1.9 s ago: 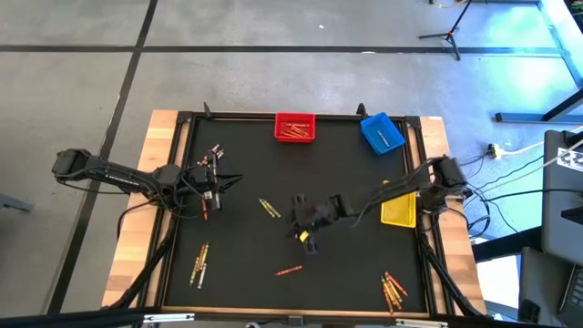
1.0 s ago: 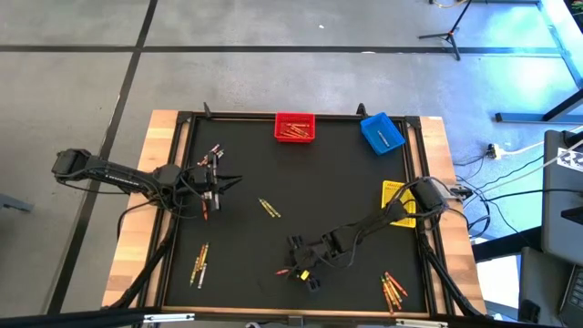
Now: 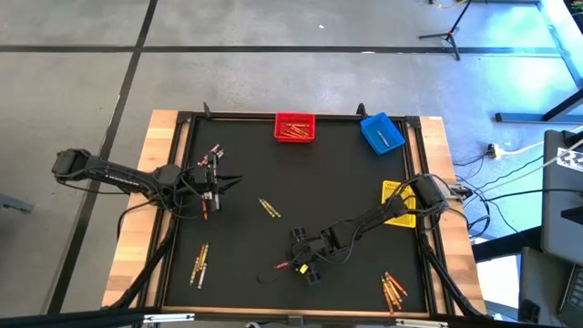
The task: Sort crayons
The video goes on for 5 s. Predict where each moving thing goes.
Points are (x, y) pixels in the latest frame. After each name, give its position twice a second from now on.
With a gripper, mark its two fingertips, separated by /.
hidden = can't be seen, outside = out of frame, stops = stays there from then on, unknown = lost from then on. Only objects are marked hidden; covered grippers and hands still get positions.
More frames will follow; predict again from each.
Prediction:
red crayon: (288, 263) (288, 236) (290, 196) (293, 142) (294, 132) stops
yellow-green crayon: (267, 208) (267, 208) (267, 208) (267, 208) (267, 208) (267, 208) (267, 208) (267, 208) (266, 208) (261, 211) (258, 215)
right gripper: (291, 261)/(292, 264) (290, 234)/(291, 237) (291, 194)/(291, 198) (294, 140)/(293, 144) (296, 130)/(295, 136) (298, 130)/(296, 141) (294, 147)/(291, 162) (280, 192)/(277, 207) (277, 204)/(273, 214) stops

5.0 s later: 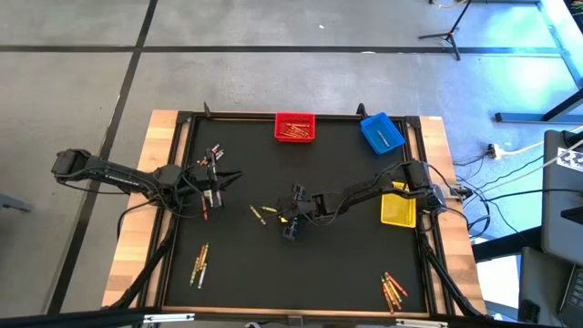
yellow crayon: (273, 210) (291, 201) (334, 191) (378, 196) (391, 200) hidden hidden hidden (390, 210) stops
right gripper: (277, 209)/(276, 212) (294, 201)/(293, 204) (338, 191)/(335, 195) (380, 196)/(377, 199) (390, 200)/(385, 204) (374, 204)/(368, 214) (337, 208)/(333, 223) (293, 212)/(292, 229) (266, 213)/(265, 229) (261, 212)/(259, 225) (263, 214)/(262, 223)

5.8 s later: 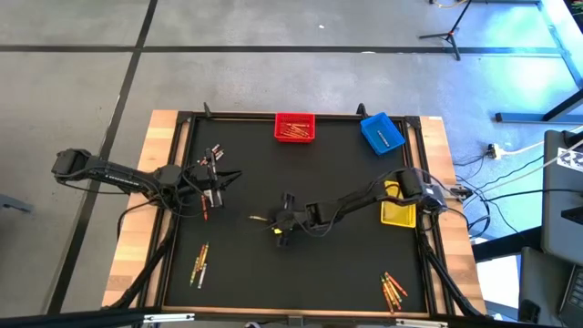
yellow-green crayon: (261, 219) (283, 212) (309, 204) (350, 196) (382, 194) (388, 200) hidden hidden (392, 210) stops
right gripper: (267, 218)/(266, 221) (288, 212)/(287, 216) (315, 205)/(312, 209) (354, 198)/(351, 201) (385, 196)/(381, 199) (391, 199)/(385, 203) (393, 199)/(382, 207) (393, 221)/(383, 232) (394, 257)/(386, 269) (398, 282)/(390, 290) (398, 281)/(391, 288)

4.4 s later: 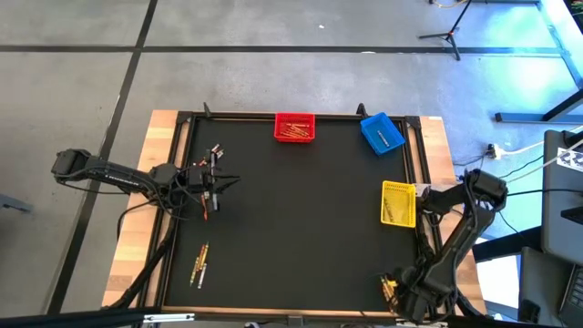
red crayon: hidden hidden hidden (393, 277) (364, 255) (329, 211) (313, 175) (306, 151) (300, 128) stops
right gripper: (398, 282)/(390, 291) (398, 282)/(391, 289) (397, 280)/(392, 284) (395, 277)/(392, 280) (367, 255)/(364, 258) (332, 211)/(329, 214) (315, 174)/(314, 178) (309, 150)/(308, 154) (303, 126)/(302, 130) (305, 124)/(303, 136) (315, 144)/(313, 158)

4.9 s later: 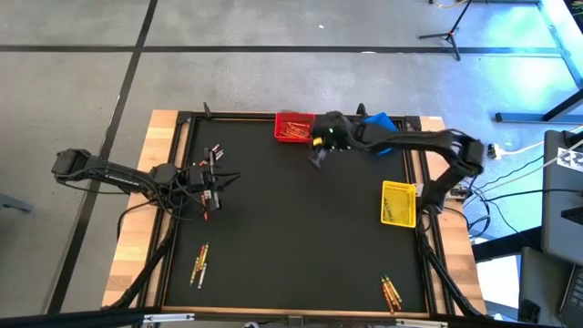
golden yellow crayon: (394, 289) (394, 289) (394, 289) hidden (394, 289) (394, 289) (395, 289) (404, 287) (407, 286) hidden hidden
right gripper: (312, 133)/(310, 147) (327, 189)/(326, 203) (362, 246)/(355, 258) (394, 278)/(385, 287) (394, 281)/(383, 288) (393, 280)/(382, 287) (395, 280)/(386, 286) (399, 279)/(389, 286) (397, 280)/(388, 287) (394, 278)/(385, 286) (391, 283)/(382, 290)

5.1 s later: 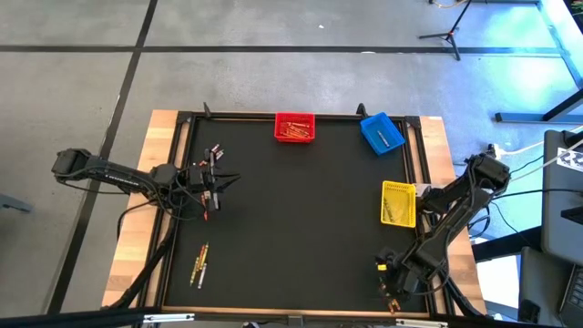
green-tipped yellow crayon: (387, 290) (386, 290) (387, 288) (389, 279) (393, 259) (397, 223) (397, 208) hidden (394, 209) stops
right gripper: (390, 284)/(382, 291) (388, 286)/(383, 290) (388, 284)/(384, 287) (390, 275)/(387, 278) (395, 256)/(391, 259) (399, 221)/(395, 224) (398, 205)/(394, 208) (395, 198)/(387, 207) (382, 189)/(375, 201) (377, 186)/(372, 200) (376, 187)/(371, 200)

